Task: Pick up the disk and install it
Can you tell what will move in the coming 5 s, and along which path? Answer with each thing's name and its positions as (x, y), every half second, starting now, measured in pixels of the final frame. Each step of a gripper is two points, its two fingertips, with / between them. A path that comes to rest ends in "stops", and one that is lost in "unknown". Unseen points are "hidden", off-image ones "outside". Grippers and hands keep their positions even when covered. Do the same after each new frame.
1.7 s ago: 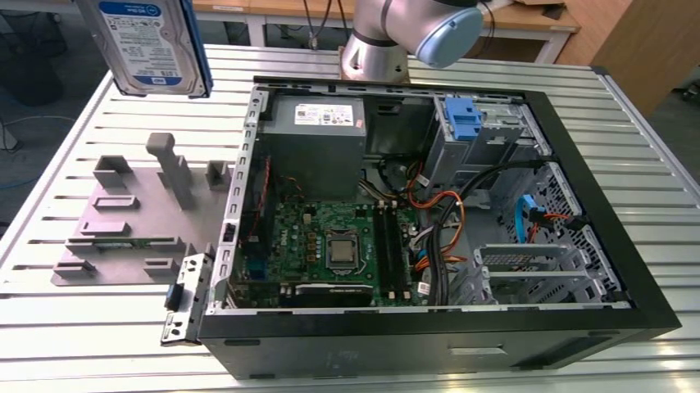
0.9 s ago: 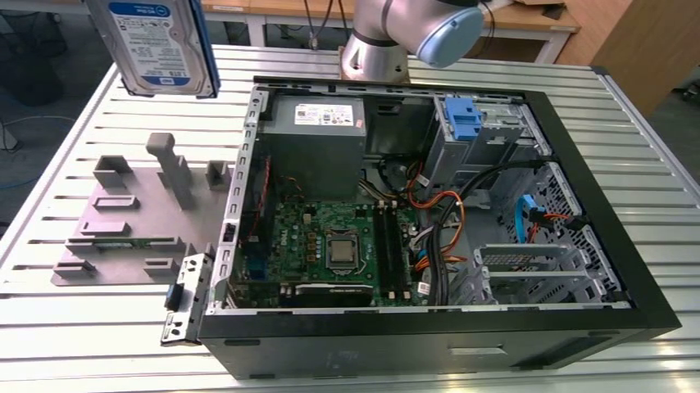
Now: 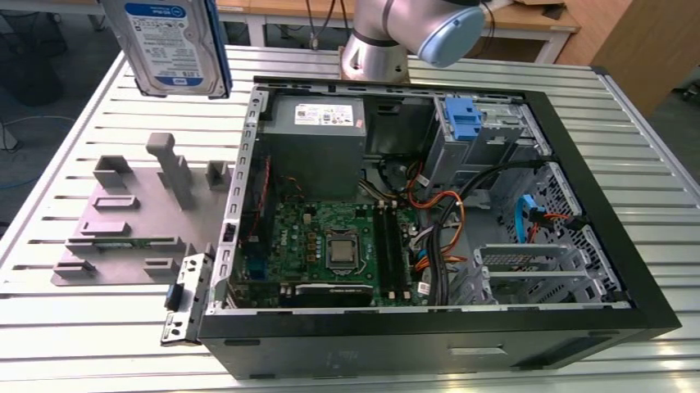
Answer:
hard disk in blue caddy: (166, 37) (173, 37) (180, 38) (187, 38) (194, 38) (202, 39) (211, 39) (219, 40) (228, 40) stops
black robot gripper: outside outside outside outside outside outside outside (213, 3)/(217, 0) (222, 3)/(226, 0) (226, 3)/(230, 0) (229, 3)/(232, 0)

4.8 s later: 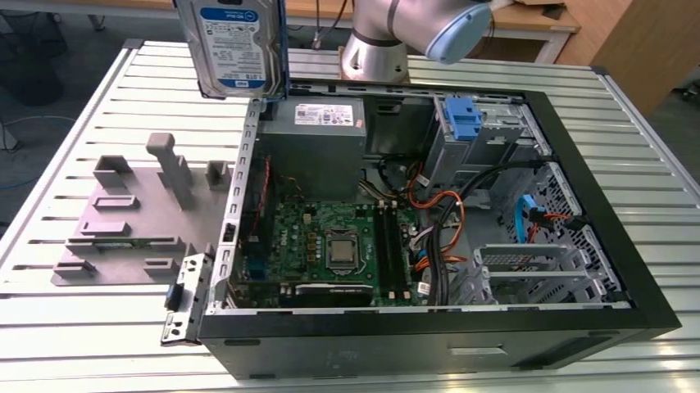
hard disk in blue caddy: (233, 40) (233, 39) (234, 37) (238, 38) (245, 38) (255, 39) (265, 39) (275, 39) (285, 41) (296, 41) (307, 42)
black robot gripper: (229, 3)/(232, 0) (229, 2)/(232, 0) (230, 1)/(233, 0) (234, 1)/(238, 0) (243, 2)/(246, 0) (253, 2)/(256, 0) (264, 3)/(266, 0) (275, 3)/(277, 0) (287, 4)/(289, 0) (299, 5)/(300, 0) (311, 6)/(312, 0)

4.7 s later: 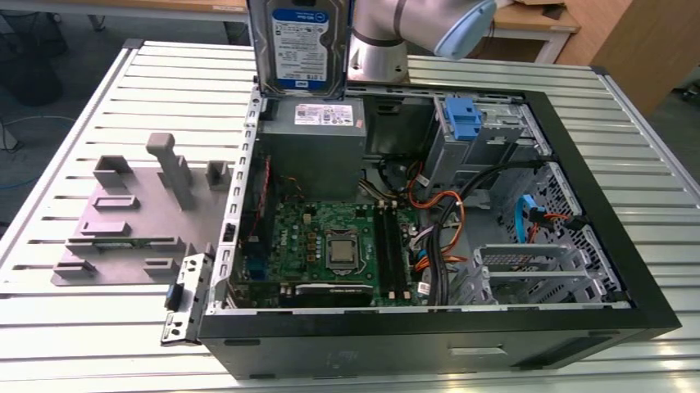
hard disk in blue caddy: (301, 42) (312, 42) (322, 42) (333, 43) (346, 44) (357, 44) (368, 45) (379, 46) (388, 47) (397, 47) (404, 48)
black robot gripper: (304, 5)/(305, 0) (316, 7)/(317, 0) (327, 7)/(327, 0) (339, 7)/(339, 0) (352, 9)/(352, 1) (365, 9)/(364, 1) (377, 10)/(377, 2) (390, 11)/(389, 2) (400, 12)/(399, 3) (409, 12)/(407, 4) (417, 13)/(415, 5)

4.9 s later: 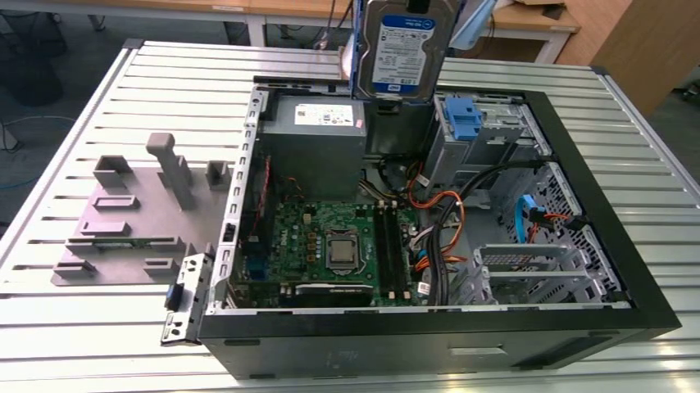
hard disk in blue caddy: (404, 48) (405, 49) (407, 50) (408, 51) (410, 52) (412, 54) (413, 56) (415, 57) (417, 59) stops
black robot gripper: (417, 13)/(415, 4) (419, 14)/(416, 6) (420, 16)/(418, 7) (422, 17)/(420, 8) (424, 18)/(422, 10) (426, 20)/(424, 11) (428, 22)/(425, 13) (429, 25)/(427, 15) (431, 27)/(429, 17) (433, 30)/(431, 20) (435, 33)/(433, 23)

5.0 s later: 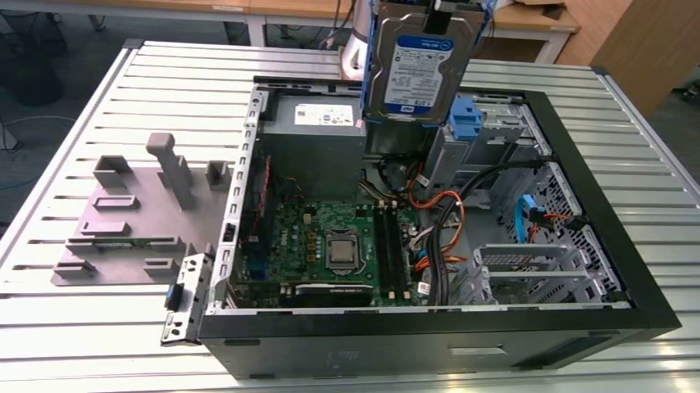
hard disk in blue caddy: (420, 63) (423, 67) (425, 70) (427, 72) (428, 75) (430, 78) (431, 82) (432, 85) (433, 90) (434, 94) (435, 97)
black robot gripper: (435, 33)/(433, 23) (437, 37)/(435, 27) (439, 41)/(437, 31) (441, 44)/(439, 34) (442, 47)/(440, 37) (444, 51)/(442, 41) (446, 56)/(444, 45) (447, 59)/(445, 48) (450, 64)/(447, 53) (451, 69)/(449, 58) (453, 73)/(451, 62)

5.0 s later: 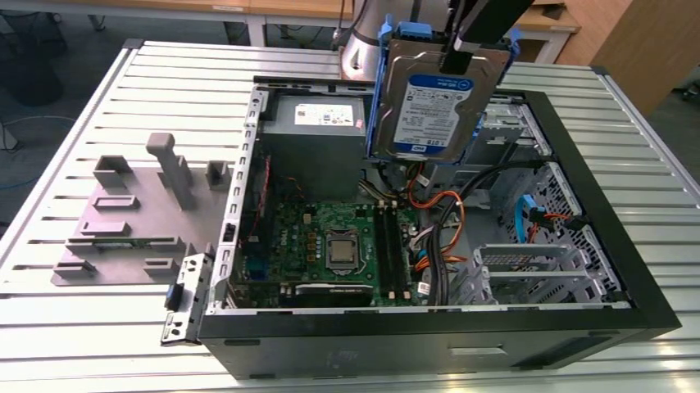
hard disk in blue caddy: (435, 97) (437, 103) (439, 109) (441, 114) (443, 121) (445, 127) (447, 132) (449, 138) (450, 143) (452, 148) (453, 154)
black robot gripper: (453, 73)/(451, 62) (455, 80)/(453, 68) (458, 86)/(455, 74) (461, 92)/(457, 81) (463, 99)/(460, 87) (465, 106)/(462, 94) (468, 112)/(464, 100) (470, 119)/(467, 106) (472, 125)/(469, 112) (474, 131)/(471, 118) (476, 137)/(473, 124)

